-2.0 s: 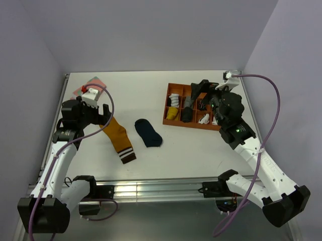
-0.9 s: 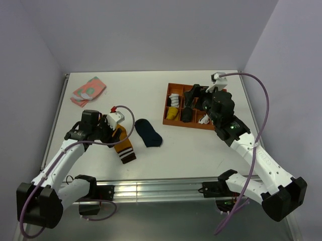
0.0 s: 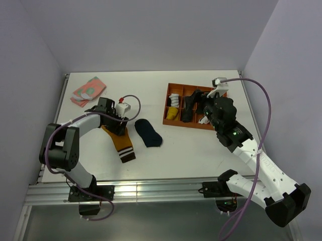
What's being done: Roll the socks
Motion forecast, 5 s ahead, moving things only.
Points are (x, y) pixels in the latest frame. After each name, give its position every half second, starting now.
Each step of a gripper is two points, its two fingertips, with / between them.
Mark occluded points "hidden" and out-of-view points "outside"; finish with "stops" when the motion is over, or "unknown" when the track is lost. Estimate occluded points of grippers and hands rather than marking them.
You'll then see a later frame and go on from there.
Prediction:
mustard sock with striped brown cuff: (119, 139) (123, 128) (123, 125) (123, 125) (123, 125) (123, 125) (123, 125) (123, 125) (124, 127) (125, 130) (125, 132)
robot's left gripper: (116, 129)/(124, 134) (120, 119)/(128, 123) (120, 115)/(129, 120) (118, 125)/(126, 133) (125, 134)/(130, 142) (127, 139)/(132, 146) (127, 140)/(132, 147) (127, 141)/(131, 147) (129, 144)/(130, 145) (132, 147)/(132, 147) (129, 150)/(131, 154)
robot's right gripper: (186, 96)/(201, 96) (187, 97)/(202, 97) (186, 98)/(202, 98) (185, 99)/(200, 99) (182, 103)/(195, 103) (181, 104)/(194, 104) (181, 106)/(194, 106) (181, 107)/(195, 107) (180, 108)/(192, 108) (164, 123)/(173, 119) (150, 143)/(157, 137)

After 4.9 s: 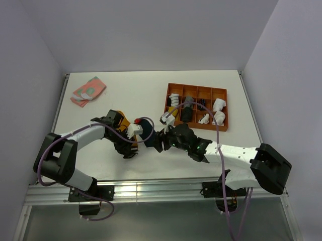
robot's left gripper: (129, 151)/(130, 154) (127, 143)/(130, 151) (125, 147)/(129, 159) (127, 150)/(130, 163) (128, 150)/(130, 162) (130, 152)/(131, 156) (129, 156)/(130, 157) (126, 157)/(126, 158) stops
robot's right gripper: (150, 142)/(157, 136) (148, 139)/(156, 133) (153, 135)/(160, 129) (157, 136)/(165, 130) (158, 136)/(166, 130) (158, 137)/(166, 131) (153, 142)/(159, 136) (140, 156)/(147, 147) (133, 161)/(139, 151) (130, 160)/(136, 150) (129, 157)/(134, 151)

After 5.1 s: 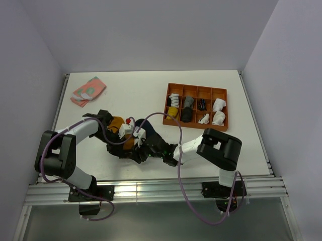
robot's left gripper: (124, 156)/(124, 157) (124, 155)/(125, 157) (122, 150)/(124, 156) (119, 142)/(122, 147) (119, 132)/(123, 134) (119, 126)/(123, 127) (116, 124)/(121, 126) (113, 124)/(118, 129) (112, 134)/(118, 145) (117, 143)/(121, 155) (118, 145)/(122, 157)
robot's right gripper: (128, 157)/(132, 151) (126, 153)/(127, 152) (125, 153)/(126, 153) (128, 157)/(128, 157) (125, 156)/(125, 156) (124, 156)/(125, 156) (124, 153)/(124, 153) (125, 154)/(125, 154) stops

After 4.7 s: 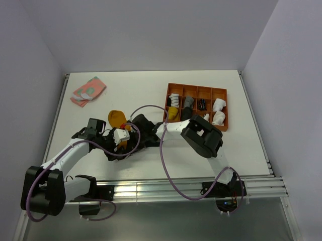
robot's left gripper: (118, 144)/(122, 156) (118, 146)/(121, 158) (118, 147)/(121, 159) (118, 147)/(121, 159) (122, 145)/(124, 158) (123, 147)/(126, 159) (124, 148)/(126, 159) (125, 149)/(127, 160) (125, 149)/(127, 160) (126, 153)/(127, 156) (127, 153)/(127, 155)
robot's right gripper: (126, 155)/(126, 155) (127, 155)/(127, 155) (127, 155)/(127, 155) (127, 155)/(127, 155) (127, 155)/(128, 155) (128, 155)/(128, 155) (128, 155)/(129, 155) (129, 155)/(129, 155) (129, 154)/(129, 154) (129, 153)/(129, 153) (131, 147)/(136, 149)

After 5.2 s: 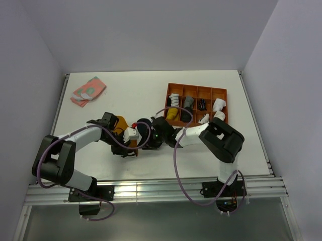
robot's left gripper: (127, 153)/(127, 154) (127, 154)/(127, 155) (125, 159)/(125, 160) (124, 160)/(124, 161) (124, 160)/(124, 161) (124, 160)/(124, 161) (125, 150)/(125, 152) (116, 128)/(118, 130) (107, 123)/(111, 127) (118, 138)/(121, 148) (120, 140)/(123, 150)
robot's right gripper: (138, 146)/(143, 148) (145, 147)/(148, 146) (135, 158)/(139, 153) (122, 166)/(125, 158) (124, 167)/(128, 160) (125, 163)/(127, 160) (126, 161)/(126, 161) (125, 161)/(125, 161) (125, 153)/(125, 153) (128, 151)/(128, 151) (128, 152)/(128, 152)

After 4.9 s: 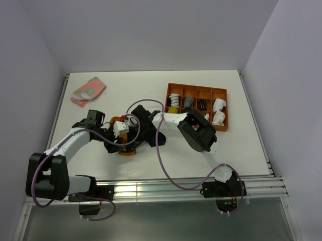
mustard sock with striped brown cuff: (124, 136) (124, 136) (123, 136) (123, 136) (124, 135) (122, 135) (120, 137) (120, 137) (119, 137) (119, 138) (119, 141)
robot's left gripper: (120, 139)/(123, 149) (122, 143)/(124, 153) (122, 149)/(123, 153) (122, 151)/(122, 151) (121, 150)/(121, 150) (118, 150)/(118, 150) (117, 152)/(117, 152) (117, 152)/(117, 152) (117, 152)/(117, 152) (117, 147)/(118, 148) (110, 124)/(112, 125)
robot's right gripper: (128, 151)/(128, 151) (127, 151)/(127, 151) (125, 152)/(126, 152) (127, 150)/(129, 150) (135, 143)/(137, 143) (129, 150)/(132, 147) (119, 156)/(123, 150) (119, 158)/(123, 152) (119, 157)/(122, 151) (120, 154)/(121, 153) (122, 159)/(123, 158)

